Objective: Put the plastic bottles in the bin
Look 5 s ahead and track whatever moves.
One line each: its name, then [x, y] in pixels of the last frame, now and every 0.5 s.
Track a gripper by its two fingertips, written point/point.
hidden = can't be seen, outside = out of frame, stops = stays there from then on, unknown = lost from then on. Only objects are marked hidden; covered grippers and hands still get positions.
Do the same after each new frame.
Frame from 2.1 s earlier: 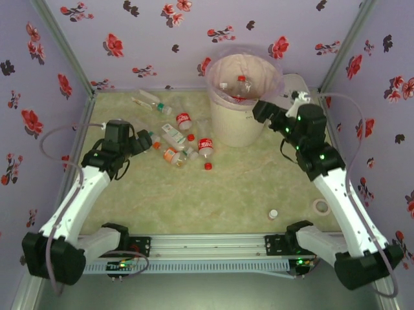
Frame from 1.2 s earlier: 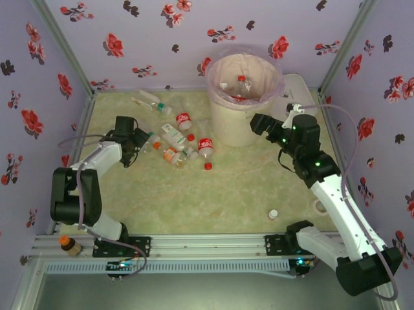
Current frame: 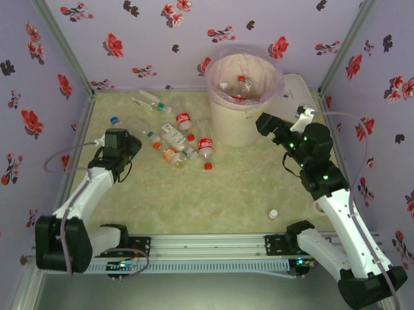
blue-label Pepsi bottle: [124, 133] [171, 132] [188, 136] [204, 140] [229, 121] [252, 93] [249, 94] [246, 96] [244, 96] stops
robot's left gripper: [126, 153]/[135, 142] [163, 151]/[175, 150] [194, 156]/[203, 160] [200, 156]/[209, 160] [195, 151]/[212, 158] [186, 152]/[203, 157] [174, 161]/[193, 162] [173, 163]/[191, 163] [172, 164]/[191, 164] [166, 161]/[186, 160] [149, 137]/[169, 129]
robot's right gripper: [261, 114]/[280, 120] [245, 103]/[255, 105] [214, 118]/[229, 119] [213, 119]/[220, 120] [221, 109]/[226, 109] [268, 57]/[278, 57] [243, 62]/[251, 61] [236, 88]/[243, 87] [234, 89]/[245, 87] [234, 79]/[257, 75] [250, 73]/[276, 70]

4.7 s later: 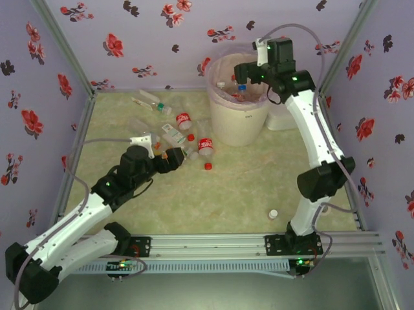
square bottle with green neck band: [151, 102] [151, 102] [151, 102] [151, 102] [151, 102] [144, 96] [131, 76] [185, 107] [204, 124] [216, 132] [220, 131]
robot's left gripper: [160, 154]/[180, 150] [141, 122]/[162, 112] [143, 108]/[159, 94] [156, 115]/[168, 101] [159, 116]/[166, 107] [158, 114]/[162, 110] [144, 101]/[149, 97] [178, 132]/[184, 134] [203, 157]/[207, 160] [205, 156]/[209, 160] [209, 156]/[213, 159]
robot's right gripper: [240, 70]/[265, 66] [256, 91]/[281, 92] [266, 130]/[289, 134] [268, 141]/[291, 146] [268, 146]/[292, 149] [270, 148]/[294, 152] [268, 146]/[292, 148] [245, 112]/[260, 113] [218, 110]/[234, 109] [226, 116]/[240, 115] [227, 113]/[234, 113]

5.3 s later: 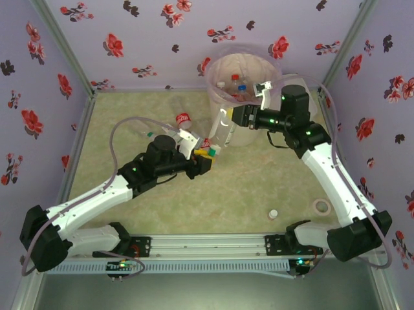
square bottle with green neck band: [222, 130] [240, 99] [250, 70] [244, 78] [237, 90] [235, 94] [234, 96] stops
clear bottle with green neck band: [144, 130] [144, 130] [144, 130] [144, 130] [144, 130] [144, 130] [144, 130] [144, 130] hidden hidden [131, 112]
robot's left gripper: [209, 154]/[214, 159] [182, 145]/[203, 151] [147, 163]/[169, 156] [132, 168]/[152, 159] [130, 169]/[150, 159] [131, 170]/[152, 159] [134, 168]/[156, 158] [134, 147]/[151, 134] [145, 144]/[156, 133] [147, 142]/[151, 136] [142, 135]/[147, 130]
robot's right gripper: [229, 112]/[235, 112] [249, 81]/[258, 80] [261, 44]/[273, 44] [243, 58]/[254, 58] [232, 79]/[241, 79] [231, 79]/[247, 80] [249, 67]/[275, 67] [277, 99]/[302, 105] [278, 121]/[302, 127] [275, 136]/[299, 143] [275, 143]/[299, 148]

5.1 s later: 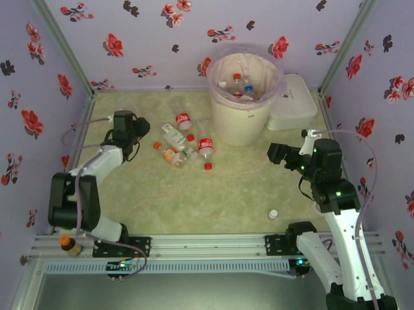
square bottle with green neck band: [233, 99] [233, 99] hidden hidden hidden [233, 99] [232, 96] [231, 91] [225, 88] [221, 87] [221, 87]
clear bottle with green neck band: [131, 112] [168, 118] [196, 137] [206, 139] [212, 123] [251, 75] [271, 62] [265, 85] [262, 90] stops
robot's left gripper: [139, 128]/[144, 123] [165, 136]/[172, 136] [189, 154]/[196, 158] [199, 156]/[204, 161] [201, 153]/[207, 158] [180, 151]/[199, 158] [166, 163]/[188, 165] [165, 168]/[187, 169] [164, 168]/[186, 169] [162, 168]/[184, 168] [159, 170]/[180, 162]
robot's right gripper: [273, 145]/[296, 149] [241, 122]/[260, 121] [203, 118]/[222, 114] [204, 122]/[217, 120] [211, 119]/[217, 117] [268, 51]/[283, 49] [259, 60]/[274, 58] [257, 82]/[269, 81] [255, 82]/[267, 82] [254, 80]/[278, 80] [265, 91]/[290, 91]

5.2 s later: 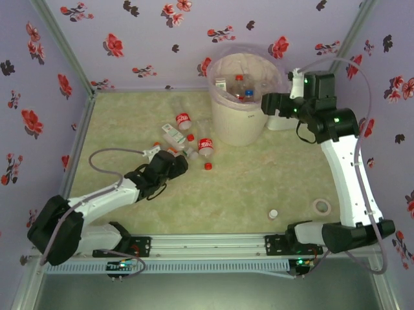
orange-label bottle: [170, 155] hidden [169, 152] [160, 143] [186, 142] [206, 156] [206, 157] [244, 85] [237, 74] [231, 79] [230, 87]
robot's left gripper: [162, 170]/[182, 161] [162, 168]/[180, 157] [168, 165]/[181, 157] [159, 158]/[171, 152] [182, 157]/[194, 157] [199, 167]/[209, 173] [198, 167]/[209, 174] [172, 160]/[193, 161] [164, 170]/[181, 164] [163, 171]/[180, 165] [161, 173]/[178, 166]
robot's right gripper: [267, 100]/[291, 100] [264, 135]/[287, 136] [258, 155]/[277, 158] [249, 152]/[266, 155] [223, 136]/[231, 141] [206, 133]/[215, 137] [208, 136]/[211, 138] [250, 65]/[258, 63] [238, 51]/[245, 49] [227, 60]/[233, 59] [221, 79]/[227, 78]

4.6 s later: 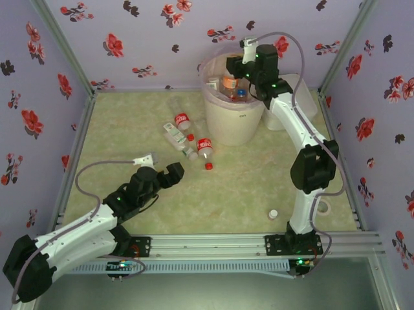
orange-label bottle: [230, 80] [230, 88] [231, 93] stops
white-label bottle: [179, 140] [179, 140] [179, 140] [179, 140] [179, 140] [178, 139] [176, 135] [174, 121] [190, 125] [199, 133] [203, 131]
robot's left gripper: [163, 171]/[180, 165] [160, 173]/[178, 167] [160, 171]/[178, 164] [158, 164]/[176, 153] [173, 159]/[189, 147] [180, 163]/[192, 153] [181, 161]/[187, 156] [174, 148]/[181, 145] [182, 154]/[190, 156] [190, 159]/[196, 163] [190, 160]/[197, 165]
robot's right gripper: [227, 60]/[233, 59] [220, 82]/[226, 81] [220, 77]/[242, 72] [247, 84]/[274, 80] [263, 128]/[289, 129] [271, 143]/[295, 147] [270, 146]/[293, 151] [253, 142]/[273, 144] [213, 119]/[229, 118] [203, 115]/[217, 114] [206, 115]/[217, 113]

